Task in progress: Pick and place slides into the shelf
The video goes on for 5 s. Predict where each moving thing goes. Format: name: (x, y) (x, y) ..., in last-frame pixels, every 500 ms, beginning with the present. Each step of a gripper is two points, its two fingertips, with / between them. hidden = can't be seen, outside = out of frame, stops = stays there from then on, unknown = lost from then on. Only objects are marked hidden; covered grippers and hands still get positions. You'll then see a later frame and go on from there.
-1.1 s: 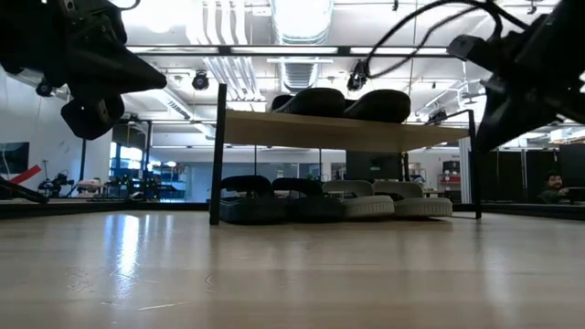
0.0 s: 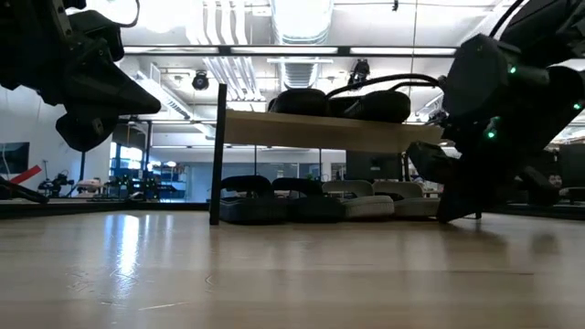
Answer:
robot's left gripper: (156, 103)/(156, 103) (155, 103)/(155, 103) (156, 102)/(156, 102) (166, 66)/(166, 66) outside outside (159, 37)/(159, 37) (142, 73)/(142, 73) (140, 102)/(140, 102) (144, 110)/(144, 110) (145, 113)/(145, 113)
robot's right gripper: (441, 222)/(441, 222) (430, 207)/(430, 207) (426, 198)/(426, 198) outside outside outside outside (504, 20)/(504, 20) (490, 60)/(490, 61) stops

